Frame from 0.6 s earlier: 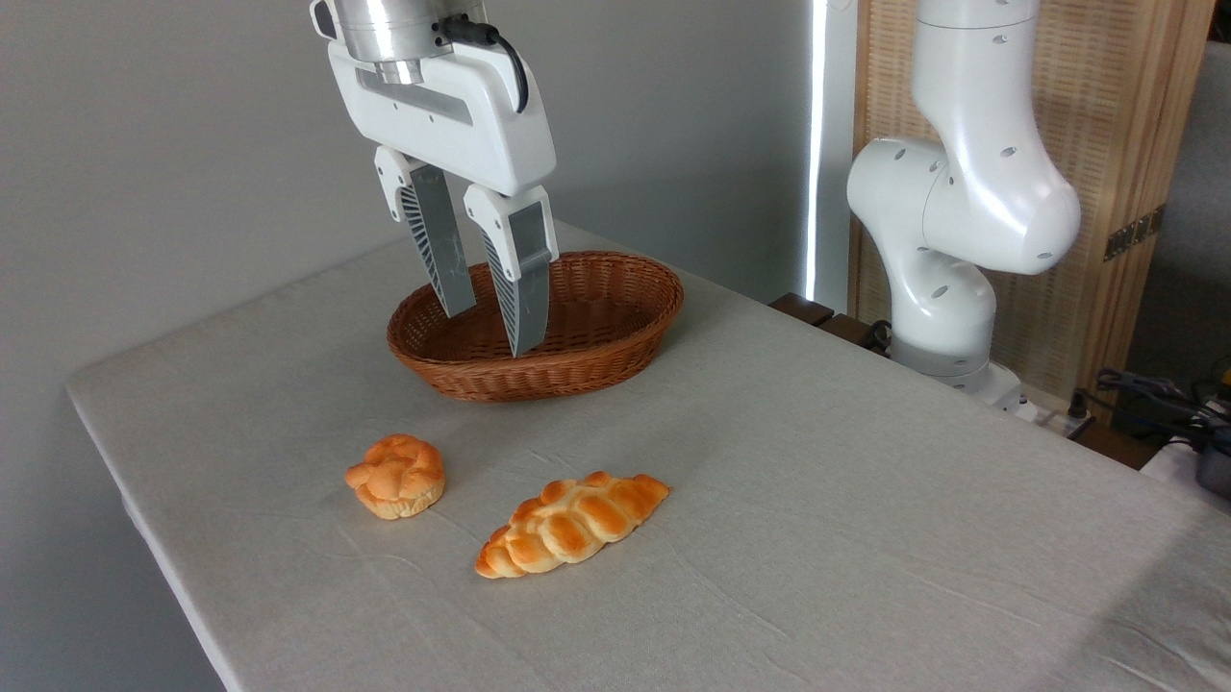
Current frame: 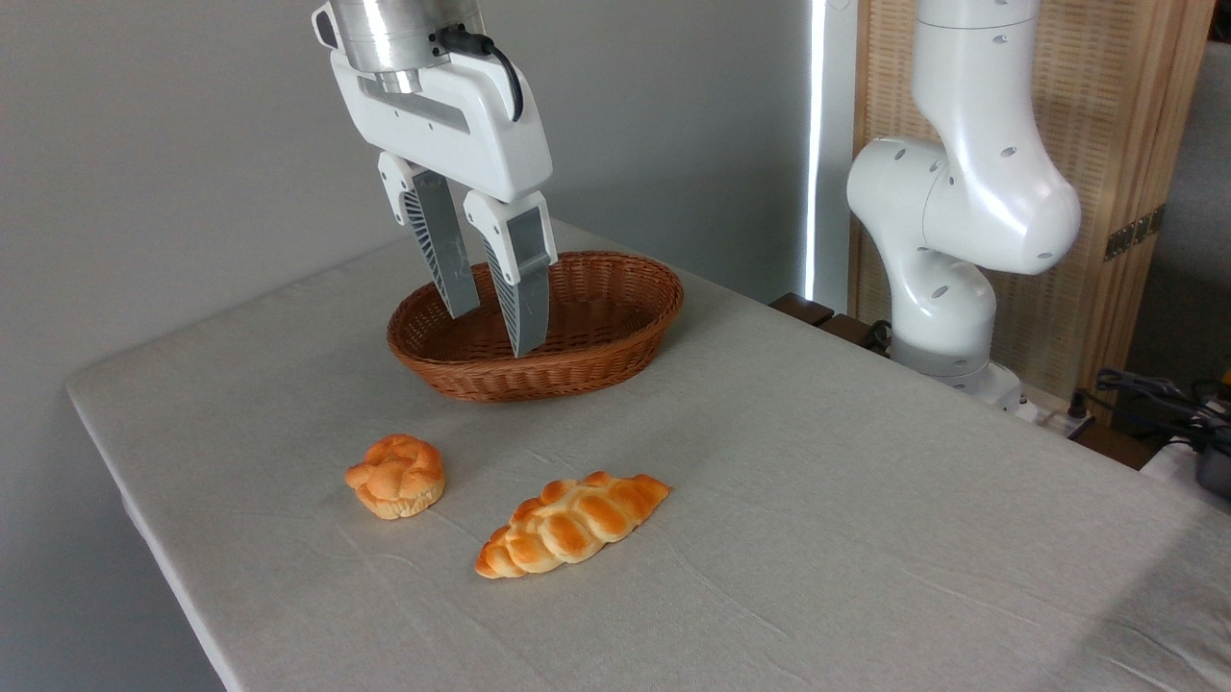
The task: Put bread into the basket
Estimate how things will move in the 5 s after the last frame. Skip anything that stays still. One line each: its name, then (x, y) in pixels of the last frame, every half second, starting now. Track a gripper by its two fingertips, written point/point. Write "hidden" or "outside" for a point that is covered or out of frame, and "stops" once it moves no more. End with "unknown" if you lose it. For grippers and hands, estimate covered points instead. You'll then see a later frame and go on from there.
round bread roll: (396, 477) (396, 477) (396, 477) (396, 477) (396, 477) (393, 472) (388, 436) (436, 342) (480, 295) (475, 331) (489, 329)
white gripper with gray fingers: (458, 317)/(519, 356) (414, 353)/(456, 398) (369, 388)/(392, 440) (382, 417)/(401, 467) (393, 444)/(407, 486) (392, 453)/(400, 474) (385, 414)/(397, 433) (430, 321)/(446, 336) (474, 281)/(483, 294) (467, 319)/(475, 334) (462, 306)/(477, 340)

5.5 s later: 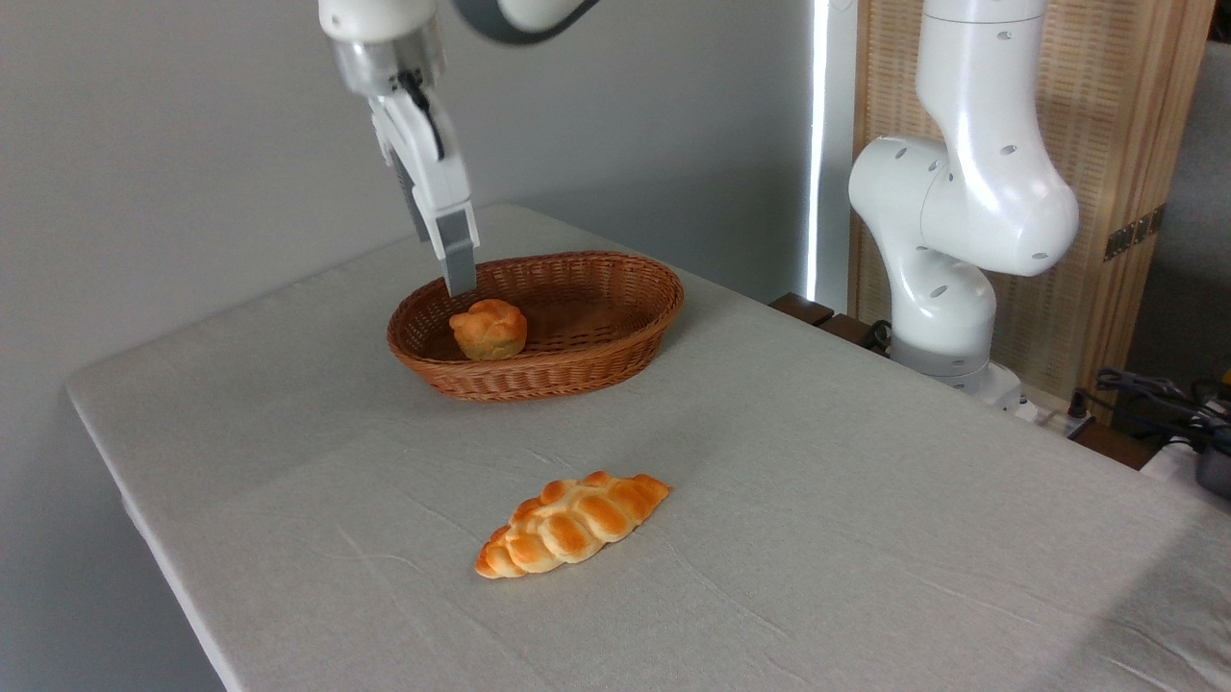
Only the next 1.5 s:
white gripper with gray fingers: (427, 242)/(462, 294) (440, 288)/(496, 335) (441, 297)/(505, 339) (450, 308)/(519, 350)

